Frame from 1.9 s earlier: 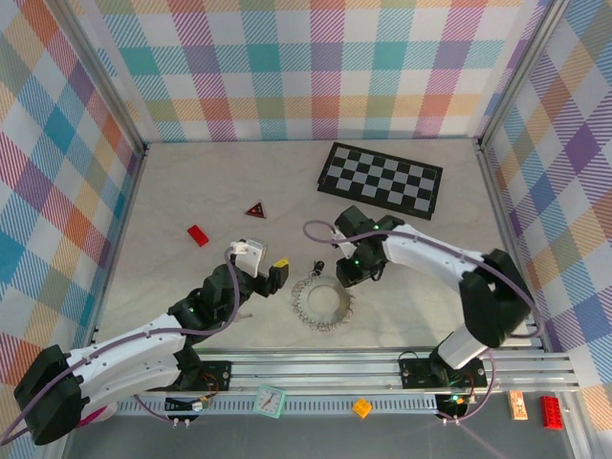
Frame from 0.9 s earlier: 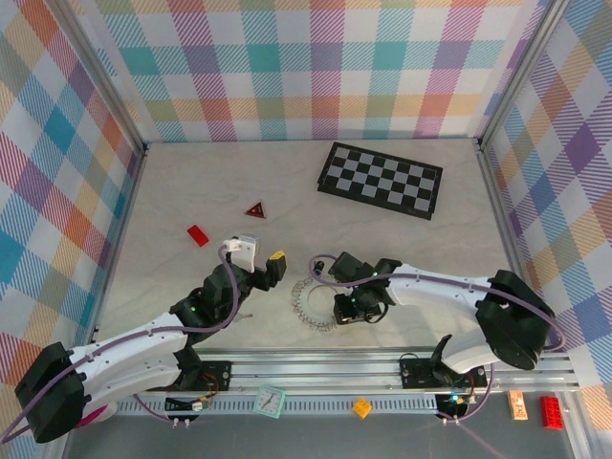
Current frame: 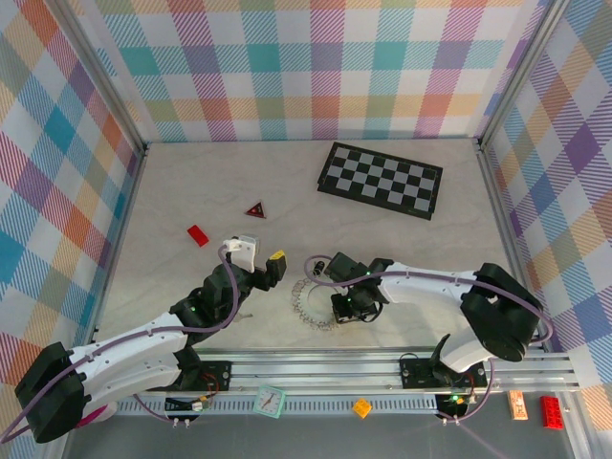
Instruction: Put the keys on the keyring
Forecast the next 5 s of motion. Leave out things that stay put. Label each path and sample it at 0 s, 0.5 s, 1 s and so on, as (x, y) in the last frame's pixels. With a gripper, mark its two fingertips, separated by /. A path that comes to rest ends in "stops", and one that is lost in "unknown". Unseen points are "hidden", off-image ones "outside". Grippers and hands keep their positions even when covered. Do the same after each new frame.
metal disc with keyrings: (323, 302) (323, 302) (312, 288) (313, 273) (311, 279) (310, 285) (308, 285) (307, 286) (304, 285) stops
black-headed key: (318, 269) (318, 269) (320, 265) (317, 269) hidden hidden hidden hidden (311, 285) stops
robot's left gripper: (255, 245)/(281, 252) (255, 245)/(280, 252) (253, 240)/(278, 250) (277, 254)/(289, 265) (296, 263)/(302, 275) (303, 271)/(306, 281) (306, 279)/(307, 284) (304, 281)/(304, 281) (300, 279)/(300, 279) stops
robot's right gripper: (340, 319)/(344, 318) (342, 317)/(342, 317) (328, 296)/(328, 296) (316, 263)/(316, 263) (309, 271)/(309, 271) (308, 277)/(308, 277) (307, 280)/(307, 280) (307, 283)/(308, 273) (321, 278)/(323, 266) (313, 290)/(313, 275) (310, 291)/(310, 272)

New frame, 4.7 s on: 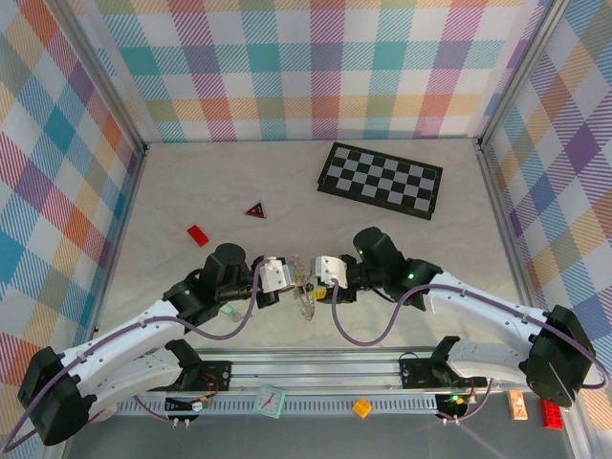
metal disc with keyrings: (302, 287) (302, 285) (301, 283) (288, 268) (265, 250) (268, 248) (266, 247) (265, 247) (269, 248) (276, 251) (274, 251)
black-headed key: (308, 288) (309, 287) (310, 286) (287, 278) (263, 258) (265, 258) (264, 257) (263, 257) (265, 258) (274, 258) (272, 258)
key with green tag: (234, 313) (234, 313) (234, 313) (232, 312) (232, 312) hidden hidden hidden (273, 325) (272, 319) (268, 313)
robot's left gripper: (299, 278)/(299, 278) (299, 279)/(299, 279) (296, 275)/(296, 275) (282, 254)/(282, 254) (258, 235)/(258, 235) (259, 233)/(259, 233) (259, 232)/(259, 232) (258, 232)/(258, 232) (262, 233)/(262, 233) (265, 237)/(265, 237) (265, 237)/(265, 237)
robot's right gripper: (312, 293)/(312, 275) (311, 296)/(310, 278) (317, 314)/(315, 298) (302, 321)/(302, 308) (251, 331)/(253, 317) (226, 324)/(229, 309) (224, 320)/(227, 308) (233, 314)/(233, 313) (280, 317)/(280, 317) (279, 321)/(283, 311) (269, 322)/(275, 312)

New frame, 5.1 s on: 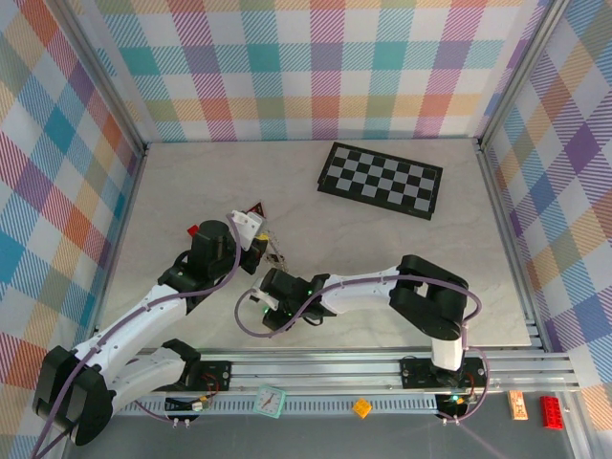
key with green tag: (267, 312) hidden hidden hidden (318, 312) hidden hidden hidden (318, 312) stops
robot's right gripper: (269, 321)/(275, 311) (307, 314)/(308, 311) (323, 307)/(330, 300) (325, 309)/(335, 303) (326, 316)/(328, 303) (327, 315)/(327, 304) (328, 311)/(328, 303) stops

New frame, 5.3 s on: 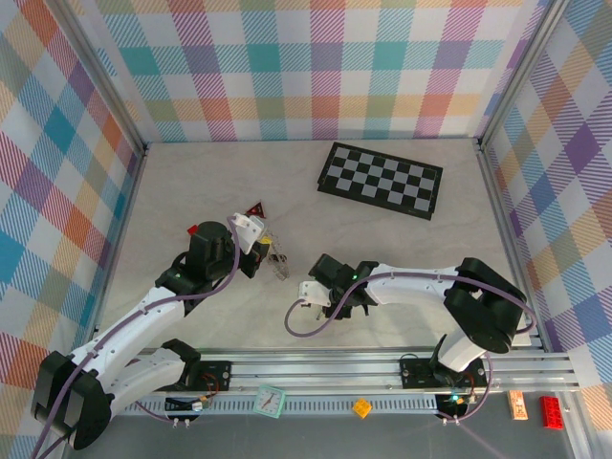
metal disc with keyrings: (274, 254) (274, 254) (275, 254) (279, 259) (296, 279) (300, 287) (303, 293) stops
key with green tag: (320, 313) (319, 311) (319, 309) (321, 288) (315, 281) (314, 282) (312, 285) (310, 292) stops
robot's left gripper: (268, 240)/(268, 240) (268, 240)/(268, 240) (268, 241)/(268, 241) (275, 249)/(275, 249) (292, 270)/(292, 270) (299, 280)/(299, 280) (300, 286)/(300, 286) stops
robot's right gripper: (328, 307)/(328, 302) (327, 305)/(327, 304) (325, 303)/(325, 303) (321, 288)/(321, 288) (315, 276)/(315, 276) (316, 273)/(316, 273) (312, 279)/(312, 279) (309, 289)/(309, 289) (306, 283)/(306, 283) stops

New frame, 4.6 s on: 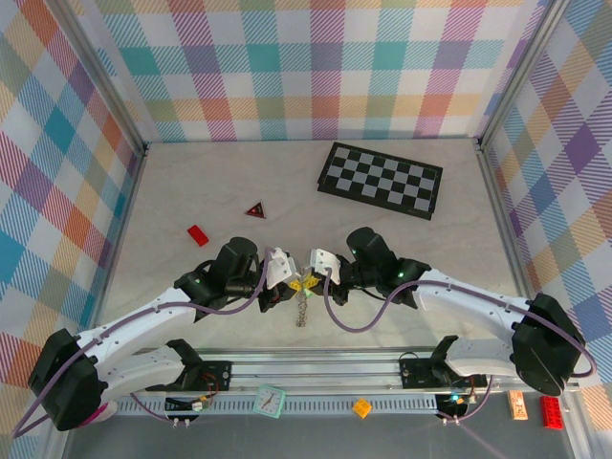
robot's right gripper: (305, 284)/(305, 284) (304, 283)/(304, 283) (304, 280)/(304, 280) (306, 275)/(306, 275) (308, 274)/(308, 274) (307, 276)/(308, 274) (314, 279)/(318, 264) (310, 291)/(311, 280) (308, 287)/(308, 286) stops

